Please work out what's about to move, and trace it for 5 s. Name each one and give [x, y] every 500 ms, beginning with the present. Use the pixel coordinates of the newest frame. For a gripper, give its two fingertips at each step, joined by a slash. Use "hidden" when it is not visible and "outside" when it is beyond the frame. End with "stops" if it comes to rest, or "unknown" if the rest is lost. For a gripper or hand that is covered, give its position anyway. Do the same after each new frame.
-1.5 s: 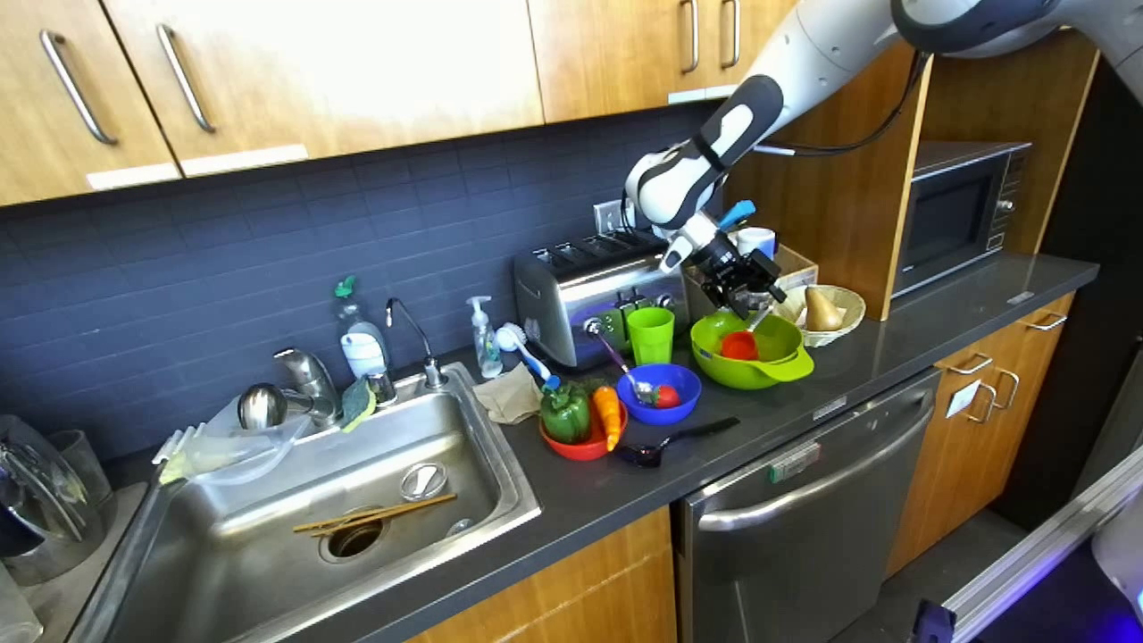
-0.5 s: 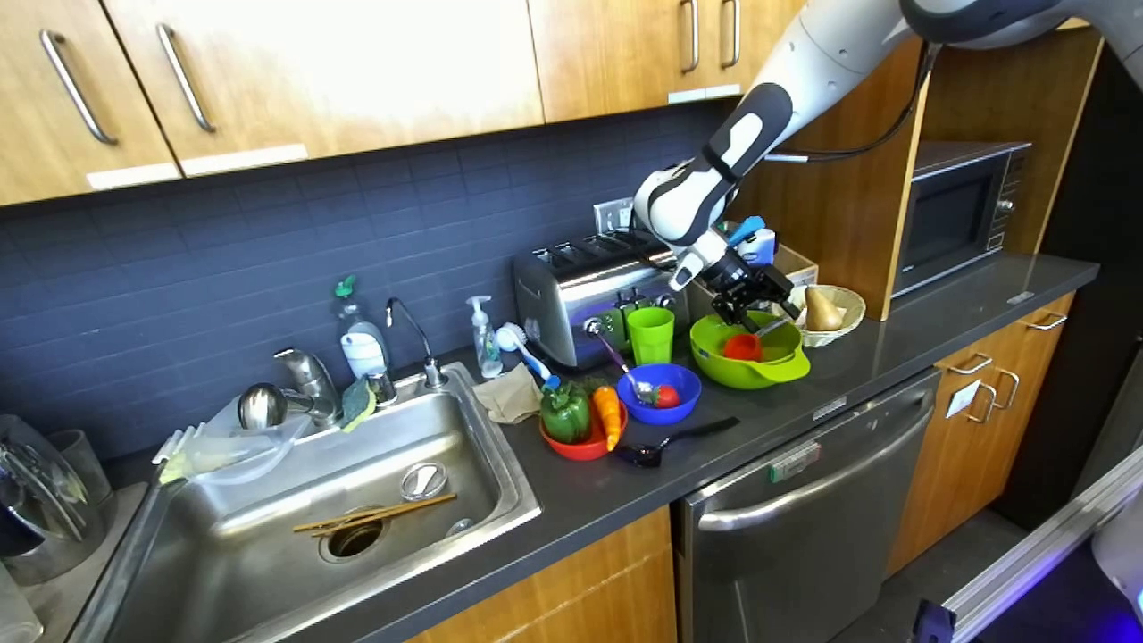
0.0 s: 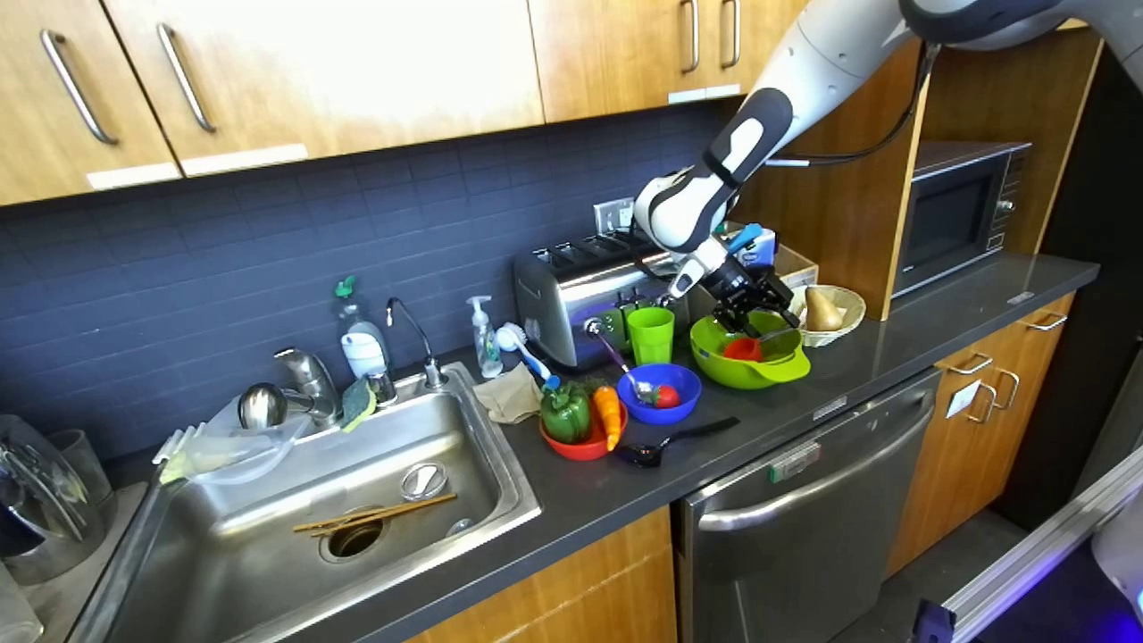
red measuring cup with metal handle: [748, 339] [751, 343] [755, 346] [753, 345] [744, 342] [737, 338] [732, 334] [723, 330] stops
gripper: [762, 341]/[796, 324] [774, 341]/[787, 335] [780, 340]/[781, 339] [776, 339]/[777, 339] [763, 334]/[764, 334] [756, 330]/[757, 330] [754, 326]/[755, 325] [744, 323]/[745, 323] [737, 321]/[739, 321] stops

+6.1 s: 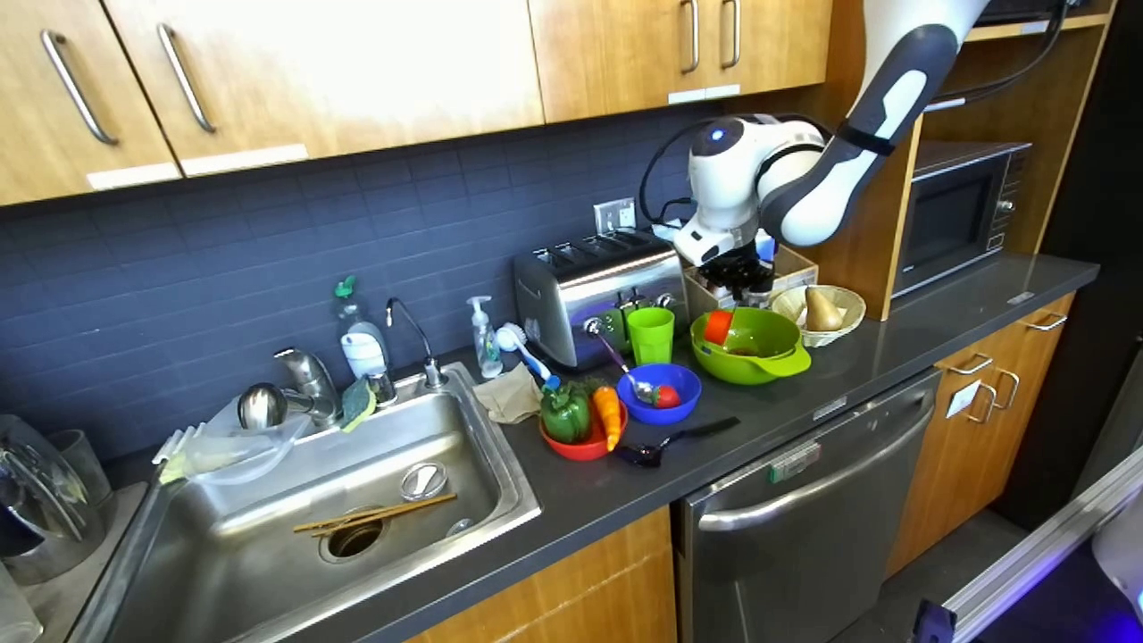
red measuring cup with metal handle: [721, 318] [717, 316] [720, 318] [727, 330] [729, 332] [731, 332] [733, 332] [737, 333] [744, 333] [751, 334] [758, 337]
gripper: [737, 296]/[738, 296] [728, 292]/[730, 292] [732, 295]/[734, 295] [737, 313]/[738, 313] [736, 314]/[738, 314] [738, 314]/[740, 314] [741, 315]/[742, 315] [750, 315]/[752, 315] [759, 317]/[760, 317] [765, 318]/[767, 319] [772, 320]/[773, 320]

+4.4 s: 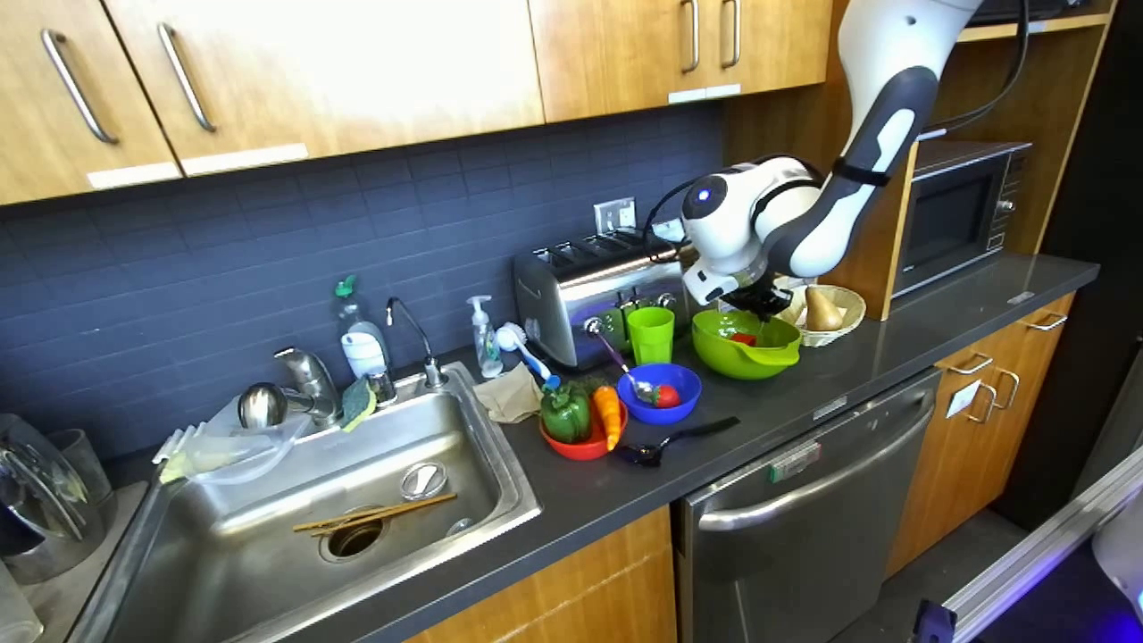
red measuring cup with metal handle: [750, 334] [757, 337] [764, 340] [769, 343] [775, 346] [781, 350] [786, 351] [788, 346] [795, 339] [804, 328] [807, 296]
gripper: [763, 318]/[765, 318] [770, 320]/[772, 320] [781, 321]/[783, 322] [787, 323]/[789, 323] [798, 326]/[800, 326] [802, 327]/[803, 328] [809, 326]/[811, 326] [808, 320]/[809, 320] [816, 309]/[818, 309] [816, 303]/[817, 302] [825, 263]/[826, 262]

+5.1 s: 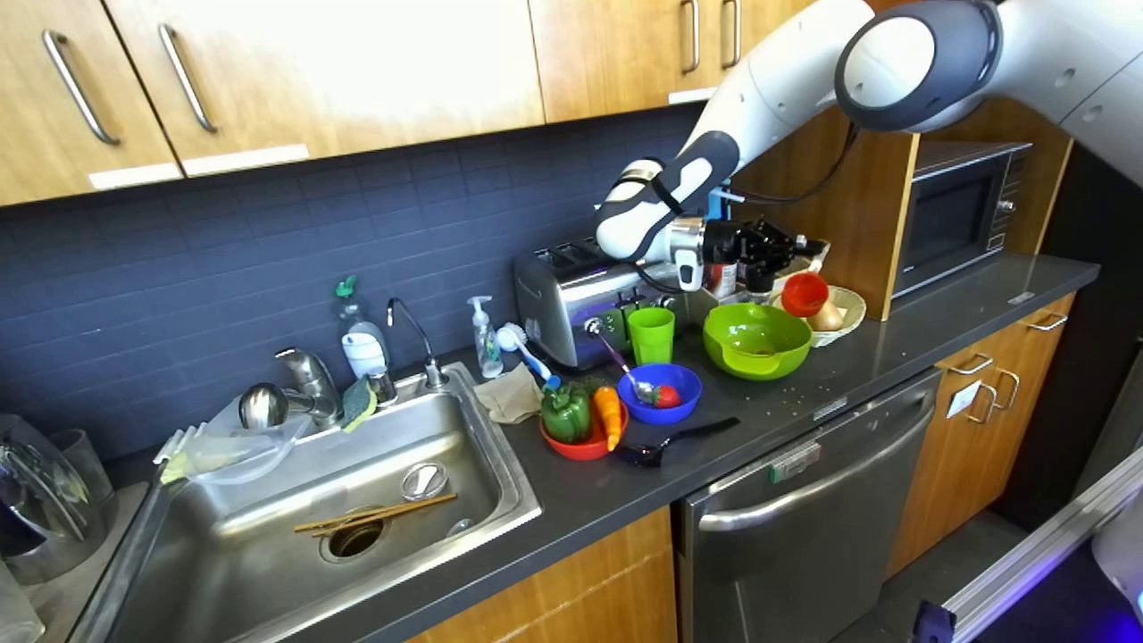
red measuring cup with metal handle: [807, 286] [790, 267] [782, 265] [779, 260] [778, 259] [777, 258] [774, 258] [768, 265] [761, 266] [751, 269] [745, 272]
gripper: [822, 251]/[823, 250] [805, 230]/[805, 229] [798, 231]/[798, 230] [795, 227]/[795, 226] [795, 228]/[796, 226] [794, 226]/[794, 225] [795, 229]/[795, 227] [788, 239]/[788, 237] [782, 241]/[782, 239] [769, 246]/[770, 244] [761, 252]/[762, 251]

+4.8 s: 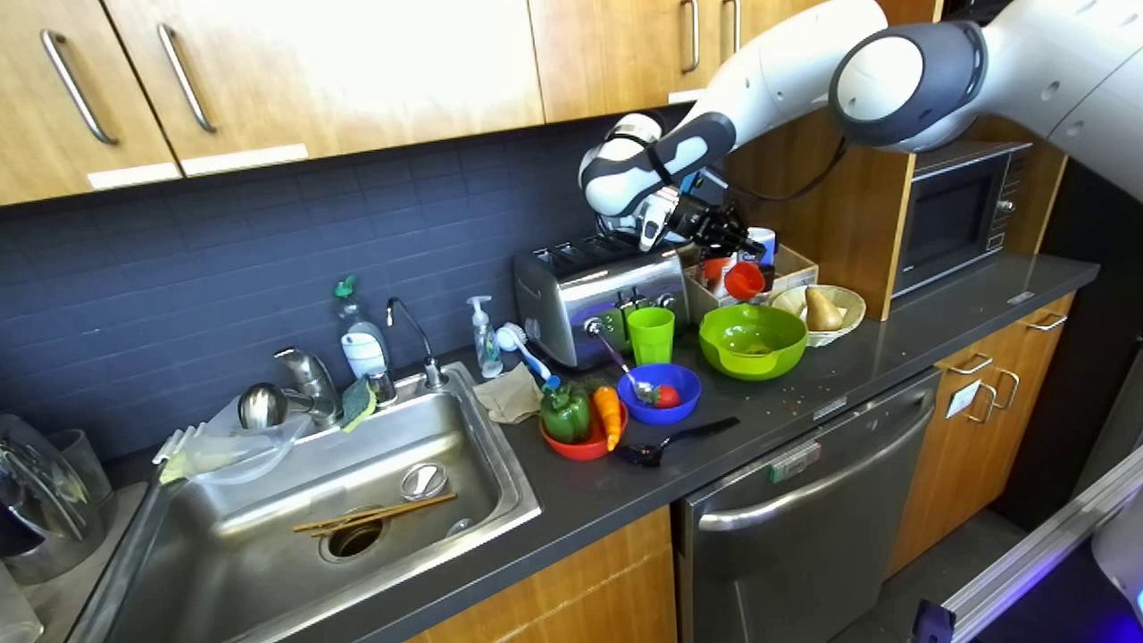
red measuring cup with metal handle: [745, 271] [745, 273] [746, 275] [747, 280] [748, 284] [750, 286] [752, 288] [755, 289] [755, 289] [750, 293] [747, 294]
gripper: [762, 251]/[763, 250] [763, 253]/[764, 251] [761, 254]/[762, 253] [756, 259]/[757, 258] [756, 264]/[757, 263] [758, 269]/[759, 268] [761, 270]/[762, 269] [761, 271]/[762, 270] [759, 271]/[760, 270] [754, 275]/[755, 273] [751, 277]/[752, 275]

